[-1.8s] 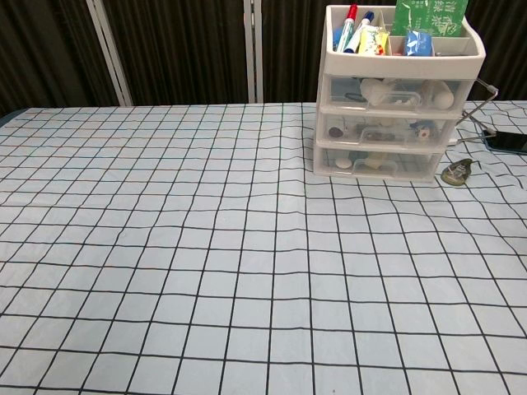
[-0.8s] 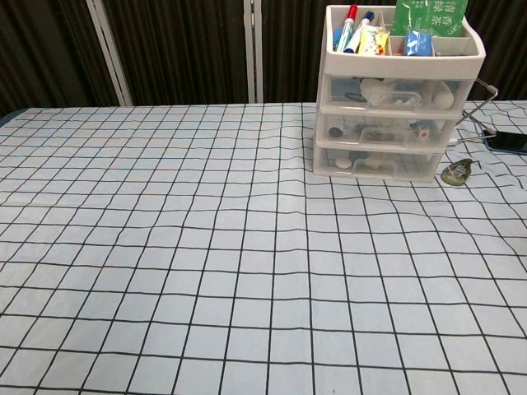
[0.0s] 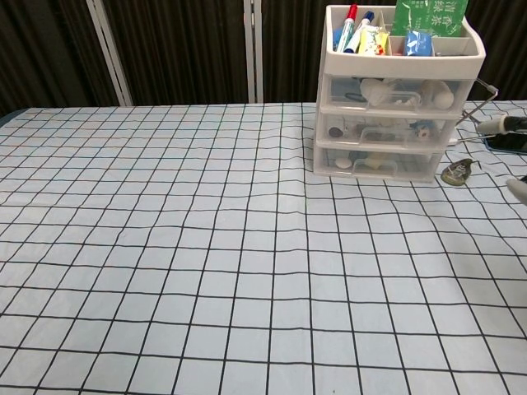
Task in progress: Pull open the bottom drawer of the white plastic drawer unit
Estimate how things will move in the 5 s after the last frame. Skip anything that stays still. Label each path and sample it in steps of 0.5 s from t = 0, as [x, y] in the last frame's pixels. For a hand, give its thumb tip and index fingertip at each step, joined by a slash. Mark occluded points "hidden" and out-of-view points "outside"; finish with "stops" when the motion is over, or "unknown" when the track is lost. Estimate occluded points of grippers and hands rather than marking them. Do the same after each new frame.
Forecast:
white plastic drawer unit: [392, 95] [392, 95] [392, 95] [392, 95] [392, 95] [392, 95] [392, 95] [390, 95] [386, 97] [380, 98] [379, 99]
clear plastic drawer: [384, 123] [384, 123] [384, 123] [384, 123] [384, 123] [384, 123] [383, 123] [382, 123] [378, 125] [372, 129] [371, 131]
blue binder clip: [422, 125] [422, 125] [422, 125] [422, 125] [422, 125] [422, 125] [422, 125] [421, 125] [417, 128] [413, 134] [412, 137]
five-fingered robot hand: [508, 183]/[478, 128] [420, 169]/[401, 154] [391, 155]/[387, 139] [370, 160]/[373, 143] [369, 155]/[369, 139] [368, 157]/[370, 142] [362, 157]/[364, 143] [359, 156]/[358, 142] [352, 157]/[352, 144] [343, 162]/[343, 148] [335, 169]/[329, 155]

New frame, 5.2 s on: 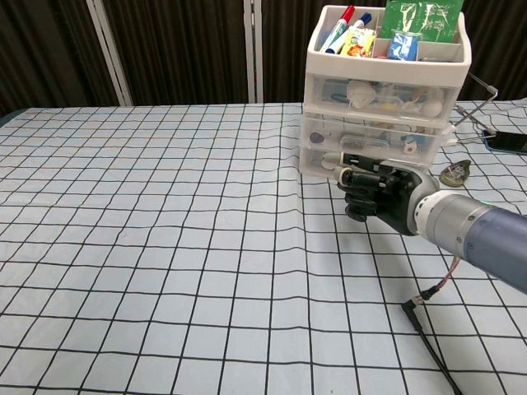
clear plastic drawer: [371, 132] [371, 132] [371, 132] [371, 132] [371, 132] [371, 132] [371, 137] [374, 142] [377, 149] [380, 156] [384, 165]
blue binder clip: [413, 138] hidden hidden hidden hidden hidden hidden hidden hidden hidden [427, 164]
five-fingered robot hand: [333, 171]/[324, 157] [335, 164]/[324, 131] [366, 170]/[352, 122] [379, 171]/[365, 122] [383, 173]/[369, 123] [381, 171]/[368, 126] [382, 157]/[370, 132] [390, 160]/[374, 138] [396, 165]/[377, 145] [403, 174]/[383, 153] [409, 182]/[390, 163]

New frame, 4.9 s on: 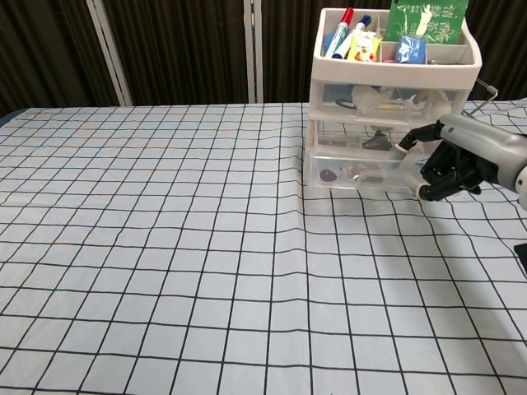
clear plastic drawer: [384, 163] [386, 170] [388, 177] [388, 182] stops
blue binder clip: [427, 163] [430, 167] [433, 174] [433, 181] hidden [433, 181] stops
five-fingered robot hand: [408, 179]/[389, 160] [412, 188]/[395, 170] [414, 197]/[397, 180] [410, 204]/[393, 187] [403, 201]/[383, 163] [407, 180]/[388, 138] [428, 144]/[405, 104] [451, 146]/[433, 121] [441, 165]/[426, 144] [438, 172]/[427, 151] [439, 177]/[429, 157]

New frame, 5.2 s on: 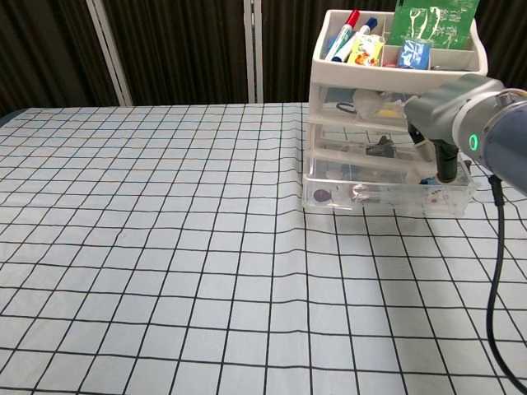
blue binder clip: [433, 181] [433, 181] [433, 181] [435, 180] [436, 179] [436, 175] [437, 170] [444, 147] [469, 118] hidden hidden
five-fingered robot hand: [439, 181]/[430, 160] [444, 184]/[435, 165] [445, 183]/[436, 169] [449, 181]/[441, 171] [450, 179]/[443, 171] [449, 173]/[443, 167] [446, 165]/[441, 161] [456, 140]/[450, 135] [482, 110]/[477, 104] outside outside

